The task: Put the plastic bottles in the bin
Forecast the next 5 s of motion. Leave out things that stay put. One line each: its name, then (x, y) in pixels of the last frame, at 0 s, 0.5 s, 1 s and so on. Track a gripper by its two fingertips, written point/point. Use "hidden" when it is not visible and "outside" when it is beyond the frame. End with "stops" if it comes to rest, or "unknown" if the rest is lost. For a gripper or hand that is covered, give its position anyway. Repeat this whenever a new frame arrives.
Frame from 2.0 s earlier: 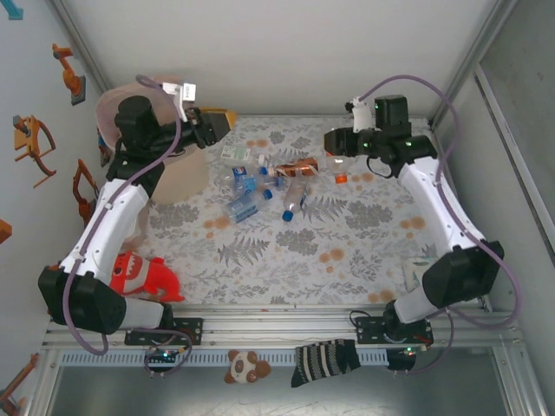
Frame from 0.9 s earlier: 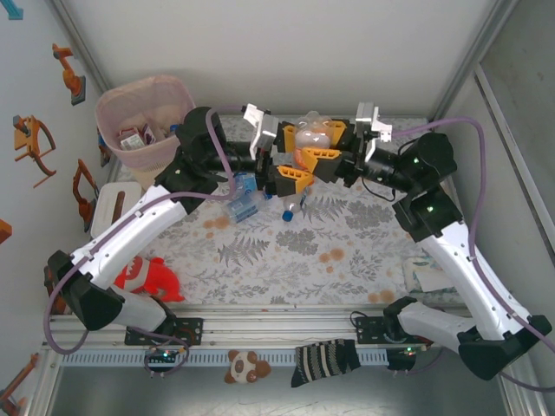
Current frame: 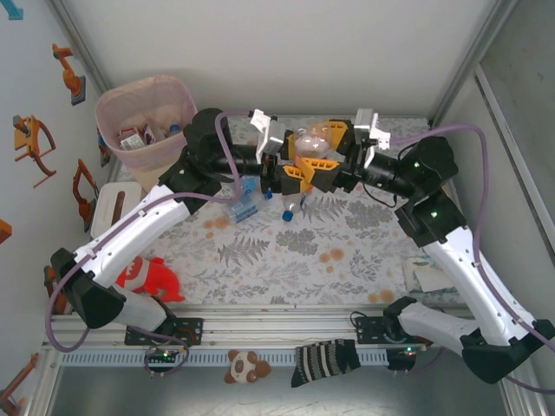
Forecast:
clear bottle with orange label and cap: (310, 151) (297, 138) (219, 107) (172, 91) (172, 99) (172, 113) (168, 127) stops
robot's left gripper: (316, 158)/(316, 180) (298, 145)/(303, 163) (212, 102)/(228, 111) (154, 93)/(171, 93) (167, 103)/(181, 103) (169, 108)/(187, 109) (167, 104)/(182, 105) (164, 107)/(167, 107) (176, 117)/(177, 117) (182, 118)/(183, 118) (185, 113)/(185, 113)
robot's right gripper: (301, 158)/(311, 131) (324, 164)/(344, 134) (318, 162)/(338, 134) (316, 161)/(336, 134) (316, 160)/(336, 135) (315, 161)/(335, 136) (314, 161)/(334, 136) (312, 160)/(331, 136) stops

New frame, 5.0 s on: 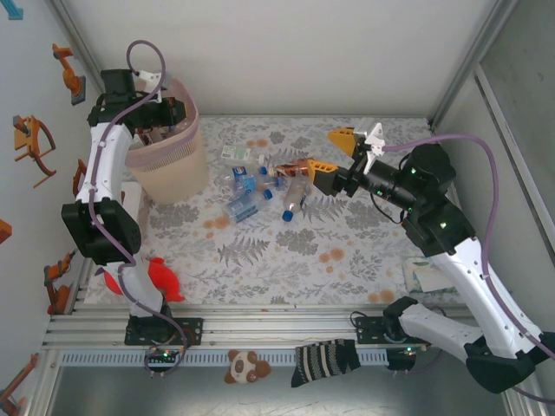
clear bottle with red and blue label: (295, 198) (295, 198) (295, 198) (295, 198) (295, 198) (295, 198) (295, 198) (294, 198) (295, 190) (297, 175) (299, 163)
robot's left gripper: (185, 113)/(185, 113) (183, 115)/(183, 115) (173, 132)/(173, 132) (169, 133)/(170, 133) (167, 118)/(169, 117) (191, 134)/(196, 134) (193, 136)/(201, 136) (193, 135)/(202, 134) (196, 134)/(205, 133) (209, 126)/(217, 126) (245, 121)/(253, 129)
robot's right gripper: (309, 160)/(328, 137) (309, 160)/(328, 137) (309, 160)/(328, 137) (307, 146)/(330, 131) (302, 154)/(327, 151) (296, 178)/(321, 183) (283, 196)/(307, 202) (288, 199)/(307, 204) (294, 198)/(311, 203) (295, 186)/(311, 187) (293, 165)/(307, 158)

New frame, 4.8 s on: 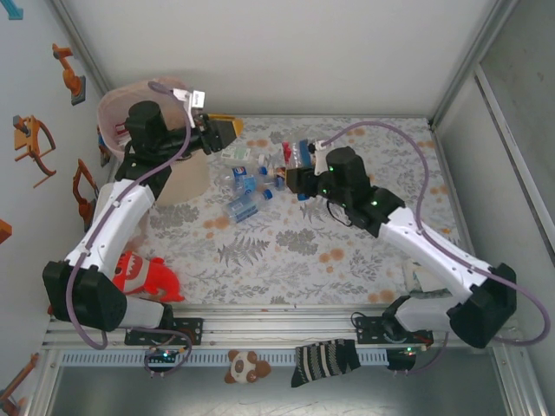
clear bottle with red and blue label: (298, 166) (300, 157) (301, 147) (303, 139) (303, 138) (248, 110) (174, 88) (165, 111) (160, 117) (165, 123) (170, 129)
robot's left gripper: (234, 121)/(241, 126) (269, 123)/(278, 137) (296, 127)/(308, 140) (306, 137)/(317, 145) (303, 137)/(312, 143) (246, 107)/(259, 112) (162, 83)/(181, 88) (152, 95)/(166, 105) (144, 102)/(157, 112) (144, 117)/(168, 131) (151, 98)/(171, 107)
robot's right gripper: (290, 171)/(306, 167) (297, 162)/(313, 151) (299, 157)/(315, 146) (299, 155)/(315, 144) (297, 159)/(320, 144) (310, 161)/(335, 144) (308, 165)/(332, 148) (306, 165)/(331, 149) (305, 167)/(329, 150) stops

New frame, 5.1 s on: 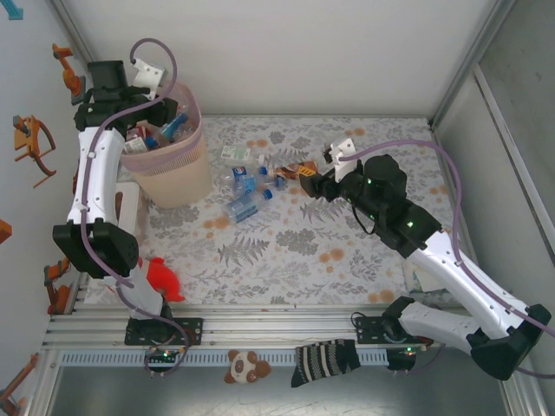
brown coffee bottle: (295, 171) (295, 171) (295, 171) (295, 171) (295, 171) (295, 171) (295, 172) (297, 174) (302, 159) (297, 135) (294, 135)
robot's left gripper: (155, 99)/(171, 105) (172, 112)/(185, 115) (172, 116)/(184, 118) (162, 97)/(176, 100) (169, 116)/(184, 118) (179, 118)/(193, 121) (189, 120)/(203, 124) (193, 122)/(206, 125) (201, 122)/(214, 124) (238, 117)/(249, 120) (261, 118)/(272, 119)
robot's right gripper: (303, 167)/(326, 150) (303, 167)/(326, 151) (299, 164)/(323, 149) (296, 162)/(318, 150) (304, 163)/(320, 150) (305, 174)/(313, 154) (305, 183)/(309, 165) (310, 184)/(313, 172) (312, 172)/(318, 160) (304, 154)/(312, 142) (300, 154)/(306, 138)

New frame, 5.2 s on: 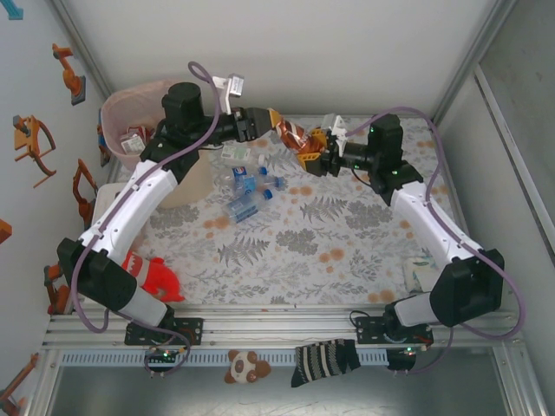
brown coffee bottle: (293, 135) (292, 136) (282, 134) (225, 122) (158, 108) hidden hidden hidden (149, 117) stops
robot's left gripper: (268, 119)/(277, 120) (272, 119)/(277, 120) (262, 116)/(268, 117) (193, 85)/(204, 87) (140, 81)/(153, 84) (139, 90)/(151, 95) (141, 94)/(151, 99) (149, 96)/(163, 102) (157, 101)/(180, 109) (154, 95)/(175, 99) (198, 106)/(215, 114)
robot's right gripper: (299, 156)/(305, 140) (298, 157)/(305, 142) (298, 162)/(308, 140) (302, 167)/(313, 144) (302, 168)/(313, 145) (302, 167)/(314, 144) (302, 168)/(314, 146) (303, 168)/(314, 146) (303, 168)/(314, 146) (303, 168)/(314, 146) (305, 163)/(319, 145)

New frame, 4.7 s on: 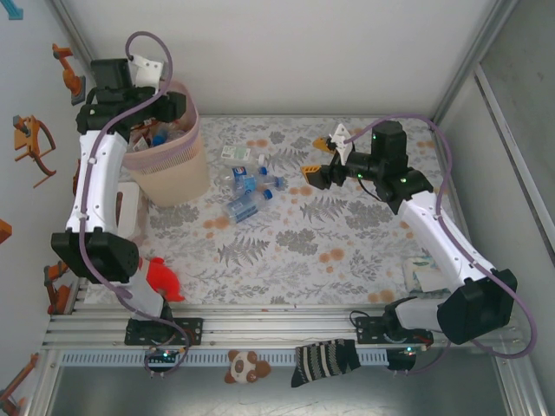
bluish water bottle with blue cap: (247, 205) (247, 205) (247, 205) (247, 205) (247, 205) (247, 205) (246, 206) (246, 201) (241, 182) (222, 137) (180, 105)
robot's left gripper: (163, 96)/(182, 101) (223, 128)/(239, 138) (235, 179)/(249, 190) (232, 194)/(248, 206) (233, 196)/(249, 209) (235, 198)/(249, 210) (236, 199)/(249, 210) (237, 200)/(248, 210) (241, 180)/(253, 189) (211, 133)/(225, 141) (162, 100)/(178, 104)
robot's right gripper: (303, 168)/(315, 146) (307, 163)/(322, 147) (319, 160)/(338, 153) (323, 171)/(342, 165) stops

